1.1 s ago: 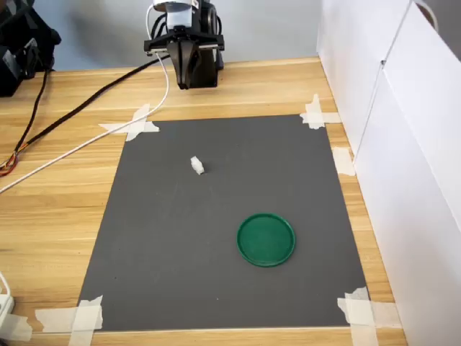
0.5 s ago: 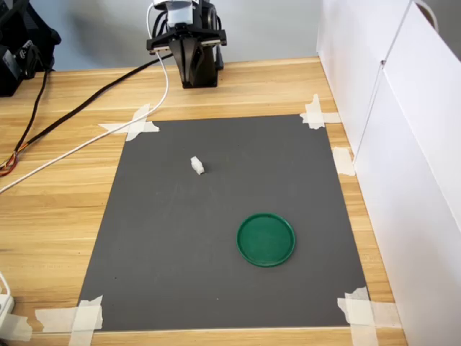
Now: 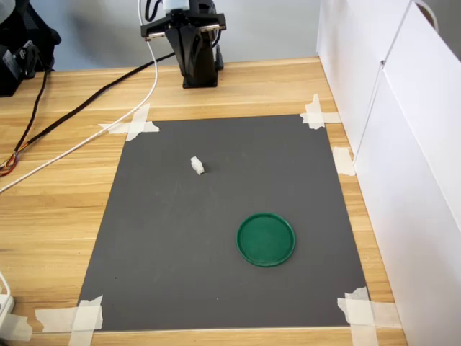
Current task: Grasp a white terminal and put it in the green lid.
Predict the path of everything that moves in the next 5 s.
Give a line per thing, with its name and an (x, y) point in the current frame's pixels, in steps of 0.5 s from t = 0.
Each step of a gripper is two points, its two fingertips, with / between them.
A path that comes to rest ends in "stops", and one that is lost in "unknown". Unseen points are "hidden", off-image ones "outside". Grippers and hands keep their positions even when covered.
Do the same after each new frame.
gripper: (189, 77)/(189, 77) (184, 85)/(184, 85) (176, 97)/(176, 97) (186, 116)/(186, 116) (195, 106)/(182, 115) (201, 98)/(167, 123) (203, 123)/(166, 145) (210, 138)/(175, 158) (212, 151)/(180, 172) (206, 158)/(181, 175) (198, 166)/(193, 170)

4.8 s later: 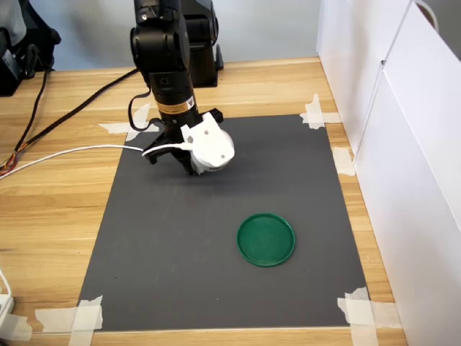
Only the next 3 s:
white terminal block: (197, 165) (197, 169) (237, 197) (267, 226) (264, 228) stops
gripper: (201, 164)/(189, 172) (199, 167)/(194, 171) (230, 194)/(224, 199) (268, 223)/(264, 228) (276, 219)/(250, 246) (269, 142)/(234, 154) (146, 23)/(146, 23)

